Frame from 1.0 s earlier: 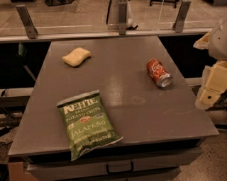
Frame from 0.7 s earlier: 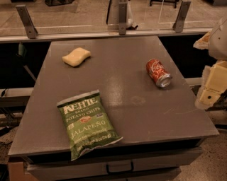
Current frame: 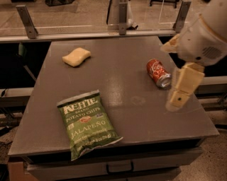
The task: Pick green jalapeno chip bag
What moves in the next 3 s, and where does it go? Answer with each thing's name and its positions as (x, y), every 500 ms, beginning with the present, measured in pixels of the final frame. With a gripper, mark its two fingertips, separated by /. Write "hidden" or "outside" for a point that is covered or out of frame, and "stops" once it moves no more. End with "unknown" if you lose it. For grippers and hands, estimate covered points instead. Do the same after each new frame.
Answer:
robot gripper: (171, 108)/(161, 49) (134, 123)/(118, 59) (105, 136)/(85, 68) (94, 146)/(77, 80) (93, 154)/(76, 92) (90, 149)/(78, 104) (87, 139)/(81, 112)

